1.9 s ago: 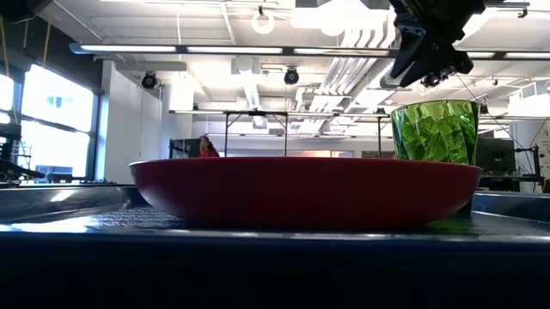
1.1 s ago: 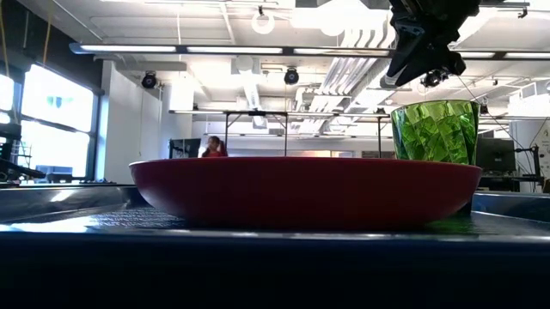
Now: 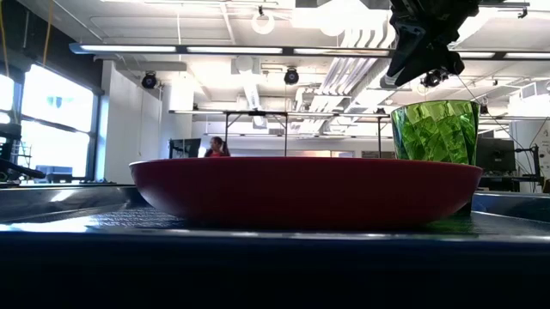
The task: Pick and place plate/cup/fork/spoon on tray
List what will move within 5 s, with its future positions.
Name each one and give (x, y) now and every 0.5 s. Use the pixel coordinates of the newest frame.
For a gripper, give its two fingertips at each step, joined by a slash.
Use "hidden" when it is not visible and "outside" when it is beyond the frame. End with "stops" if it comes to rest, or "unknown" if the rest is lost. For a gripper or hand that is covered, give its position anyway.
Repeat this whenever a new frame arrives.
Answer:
fork with wooden handle: hidden hidden hidden hidden (55, 132) (61, 165) (60, 196) (63, 209) stops
robot's left gripper: outside outside outside outside (61, 138)/(70, 136) (78, 174)/(86, 173) (72, 206)/(81, 205) (65, 214)/(75, 213) (46, 217)/(73, 215) (49, 200)/(76, 198) (76, 125)/(95, 123)

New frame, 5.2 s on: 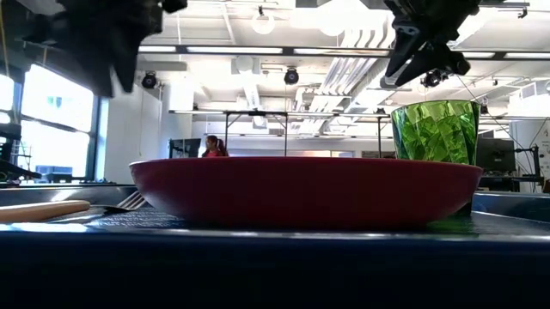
spoon with wooden handle: hidden hidden hidden hidden hidden hidden hidden hidden hidden (315, 97) (297, 107)
robot's left gripper: (115, 98)/(130, 94) (158, 69)/(165, 66) (157, 77)/(162, 77) (154, 82)/(158, 83) (151, 84)/(156, 85) stops
robot's right gripper: (388, 78)/(396, 86) (403, 97)/(415, 102) (414, 126)/(426, 129) (407, 156)/(422, 158) (418, 190)/(433, 189) (416, 200)/(430, 199) (418, 206)/(429, 205) (420, 204)/(422, 203) (365, 169)/(366, 170) (317, 107)/(318, 108) (295, 102)/(297, 103)

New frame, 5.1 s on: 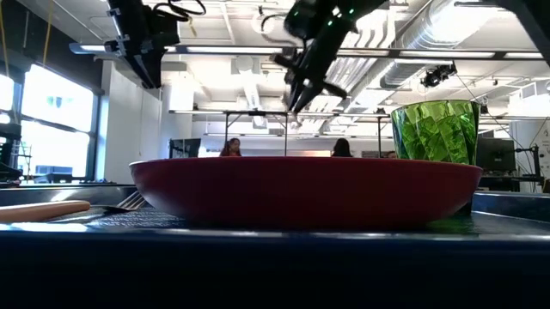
robot's left gripper: (153, 87)/(158, 87) (156, 87)/(161, 87) (156, 87)/(161, 87) (156, 87)/(161, 87) (156, 87)/(161, 87) (156, 87)/(161, 87) (156, 87)/(161, 87) (157, 87)/(162, 87) (157, 87)/(162, 87) (157, 87)/(162, 87) (157, 88)/(170, 85)
robot's right gripper: (290, 111)/(292, 112) (282, 165)/(284, 166) (291, 188)/(293, 188) (298, 192)/(300, 192) (300, 193)/(302, 193) (303, 198)/(304, 198) (299, 198)/(307, 199) (290, 196)/(302, 198) (288, 189)/(300, 192) (287, 132)/(298, 136) (302, 69)/(311, 75)

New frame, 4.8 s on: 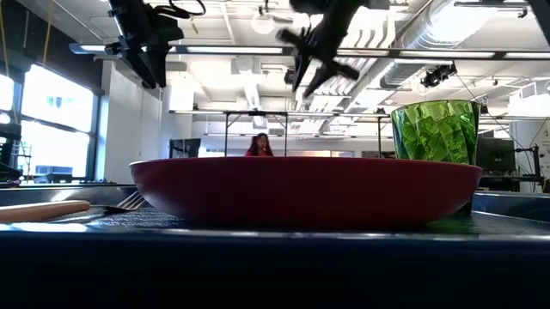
robot's left gripper: (155, 88)/(163, 87) (200, 66)/(213, 57) (231, 33)/(241, 20) (258, 65)/(271, 56) (269, 130)/(284, 124) (271, 171)/(288, 168) (278, 193)/(295, 190) (281, 201)/(299, 198) (274, 208)/(288, 208) (268, 208)/(273, 209) (271, 206)/(276, 206)
robot's right gripper: (294, 93)/(304, 98) (316, 43)/(323, 49) (327, 32)/(334, 38) (330, 34)/(337, 41) stops

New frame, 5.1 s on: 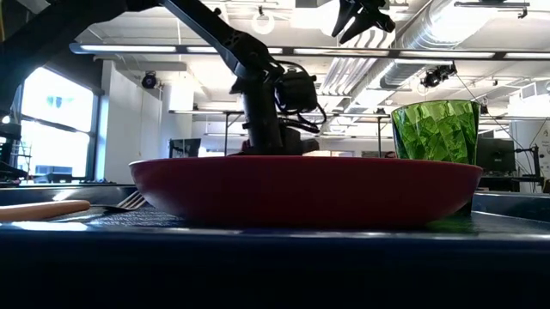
spoon with wooden handle: hidden hidden hidden hidden (260, 126) (227, 99) (183, 91) (135, 95) (103, 119) (96, 167) (93, 191)
robot's left gripper: (273, 203)/(277, 203) (270, 198)/(275, 198) (275, 193)/(279, 192) (276, 165)/(280, 164) (262, 129)/(267, 127) (223, 102)/(229, 101) (189, 80)/(196, 79) (133, 84)/(142, 84) (108, 136)/(119, 134) (101, 184)/(114, 182) (90, 224)/(105, 222)

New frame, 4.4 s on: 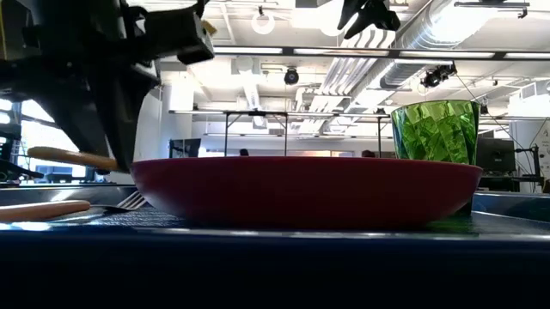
spoon with wooden handle: (96, 162) (94, 186) (92, 211) stops
robot's left gripper: (109, 171)/(121, 168) (90, 224)/(105, 222) (87, 225)/(107, 222) (81, 222)/(114, 217) (75, 202)/(104, 199) (95, 137)/(122, 129) (175, 17)/(188, 1) outside outside (117, 17)/(106, 0) (105, 35)/(92, 20)
robot's right gripper: (340, 31)/(346, 39) (340, 31)/(347, 39) (341, 32)/(348, 40) (342, 32)/(348, 40) (342, 34)/(348, 41) (342, 34)/(348, 41) (341, 22)/(346, 31) outside outside outside outside

